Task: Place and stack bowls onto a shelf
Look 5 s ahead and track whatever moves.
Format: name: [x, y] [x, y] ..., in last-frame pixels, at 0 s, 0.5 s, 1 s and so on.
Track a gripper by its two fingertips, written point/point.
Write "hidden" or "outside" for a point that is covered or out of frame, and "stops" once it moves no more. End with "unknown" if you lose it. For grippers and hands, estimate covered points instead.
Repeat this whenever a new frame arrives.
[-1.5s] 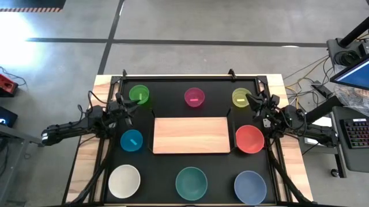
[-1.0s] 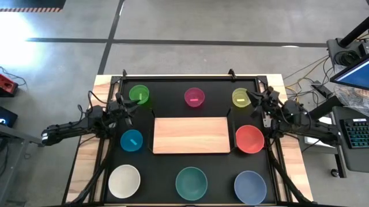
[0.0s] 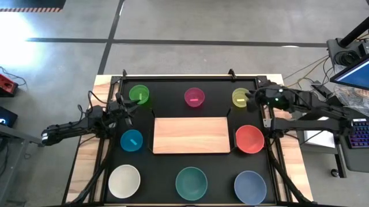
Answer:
yellow translucent bowl: [242, 98] [242, 98] [242, 98] [242, 98] [242, 98] [242, 98] [240, 95] [236, 89] [228, 93] [219, 105] [213, 115]
right gripper: [245, 95]/[248, 93] [242, 93]/[247, 90] [239, 90]/[246, 86] [237, 94]/[246, 88] [237, 95]/[245, 89] [238, 95]/[244, 89] [237, 91]/[240, 88] [233, 86]/[236, 83] [227, 90]/[229, 87] [218, 102]/[220, 99] [213, 112]/[215, 109]

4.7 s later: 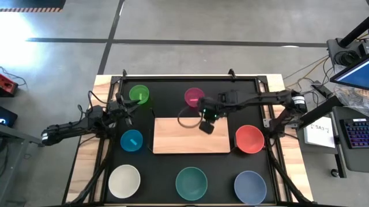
yellow translucent bowl: [215, 109] [212, 119] [212, 123] [214, 125] hidden hidden hidden hidden [217, 133] stops
right gripper: [214, 107]/[216, 103] [213, 116]/[214, 112] [213, 120]/[214, 116] [215, 122]/[216, 118] [217, 127]/[219, 123] [218, 128]/[219, 124] [218, 128]/[220, 122] [217, 125]/[219, 118] [216, 122]/[218, 114] stops

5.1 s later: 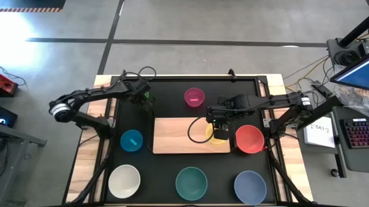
green translucent bowl: [139, 94] [139, 94] [138, 98] [153, 81] [174, 100] [180, 125] [182, 138] [185, 144] [189, 145] [196, 144] [202, 141]
left gripper: [139, 96]/[133, 102] [138, 96]/[131, 101] [135, 98]/[132, 100] [148, 83]/[146, 86] [167, 102]/[164, 105] [172, 132]/[171, 134] [174, 145]/[172, 147] [176, 150]/[175, 152] [179, 149]/[178, 152] [186, 140]/[184, 147] [191, 132]/[188, 139]
right gripper: [217, 120]/[219, 112] [217, 120]/[219, 112] [217, 120]/[219, 112] [217, 120]/[219, 112] [213, 121]/[216, 113] [198, 135]/[205, 127] [197, 141]/[198, 131] [198, 146]/[196, 136] [200, 151]/[199, 145] [206, 149]/[205, 146] [212, 144]/[212, 141]

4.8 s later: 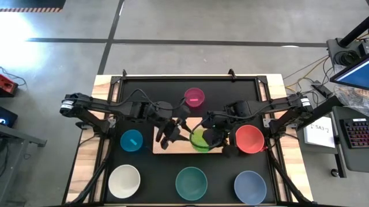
green translucent bowl: [202, 141] hidden hidden hidden hidden [216, 131] stops
left gripper: [192, 132]/[189, 140] [190, 131]/[187, 138] [187, 129]/[184, 136] [186, 128]/[183, 135] [185, 128]/[182, 135] [184, 129]/[182, 136] [184, 129]/[181, 136] [184, 129]/[181, 136] [176, 128]/[172, 134] [156, 124]/[150, 129] [143, 130]/[137, 134]
right gripper: [210, 146]/[210, 143] [215, 141]/[214, 138] [219, 136]/[219, 133] [221, 133]/[221, 130] [222, 133]/[222, 129] [222, 131]/[222, 128] [221, 133]/[221, 129] [221, 135]/[222, 128] [225, 133]/[223, 125] [227, 130]/[225, 121] [227, 127]/[225, 118]

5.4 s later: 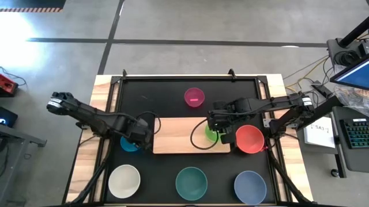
blue translucent bowl: [131, 140] [131, 140] [131, 140] [131, 140] [131, 140] [131, 140] [129, 139] [129, 130] [142, 124] [164, 140] [175, 156]
left gripper: [138, 133]/[130, 135] [132, 137]/[122, 135] [129, 139]/[118, 135] [128, 139]/[118, 135] [127, 139]/[118, 136] [125, 139]/[120, 136] [123, 138]/[119, 136] [121, 131]/[118, 129] [132, 127]/[129, 125] [152, 145]/[149, 143] [165, 156]/[163, 158]
right gripper: [227, 126]/[225, 117] [227, 126]/[225, 117] [227, 126]/[225, 117] [227, 126]/[225, 117] [227, 126]/[225, 117] [227, 126]/[225, 117] [227, 126]/[225, 117] [227, 126]/[225, 117] [223, 131]/[220, 122] [211, 141]/[208, 133] [206, 152]/[201, 147]

